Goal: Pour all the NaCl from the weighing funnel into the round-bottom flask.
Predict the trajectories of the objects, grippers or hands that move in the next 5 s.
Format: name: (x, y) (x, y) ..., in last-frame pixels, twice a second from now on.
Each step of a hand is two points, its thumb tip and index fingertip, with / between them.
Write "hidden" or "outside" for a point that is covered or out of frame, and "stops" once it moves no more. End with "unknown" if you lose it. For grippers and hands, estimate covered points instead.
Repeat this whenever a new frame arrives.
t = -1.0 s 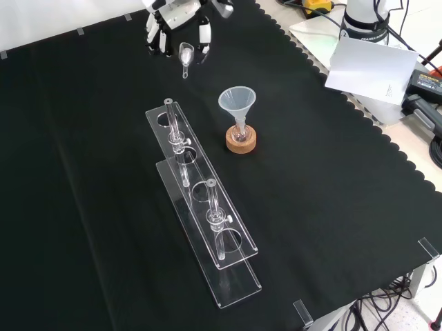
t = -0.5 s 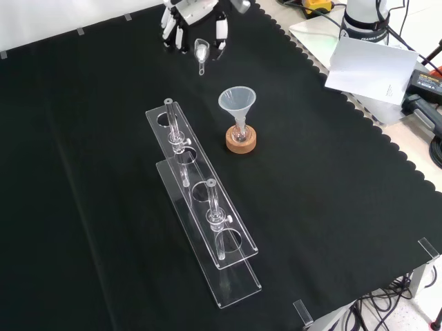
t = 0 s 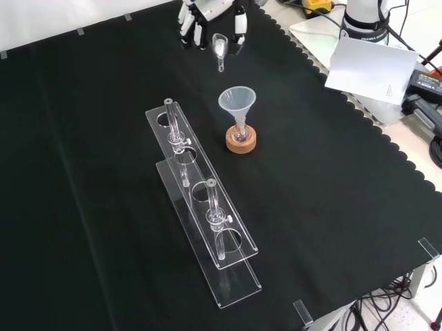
clear glass weighing funnel: (220, 49) (230, 53) (229, 57) (230, 59) (230, 62) (231, 64) (231, 66) (232, 67) (233, 69) (236, 68) (237, 61)
white five-fingered robot hand: (235, 51)/(203, 47) (246, 54)/(213, 52) (245, 58)/(213, 57) (245, 61)/(214, 60) (245, 63)/(215, 63) (245, 64)/(216, 65) (245, 65)/(217, 66) (245, 65)/(217, 67) (246, 66)/(218, 69) (249, 64)/(221, 67) (250, 58)/(221, 59)

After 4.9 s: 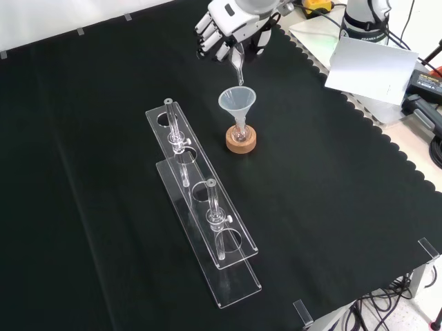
clear glass weighing funnel: (238, 61) (233, 64) (231, 68) (233, 70) (235, 72) (235, 73) (236, 74) (238, 77) hidden (237, 75) (233, 69)
white five-fingered robot hand: (251, 57)/(222, 59) (246, 61)/(218, 62) (244, 65)/(216, 66) (246, 66)/(219, 70) (246, 67)/(221, 72) (246, 68)/(222, 72) (247, 68)/(223, 74) (248, 70)/(225, 77) (249, 71)/(226, 77) (247, 69)/(223, 75) (245, 64)/(219, 68)

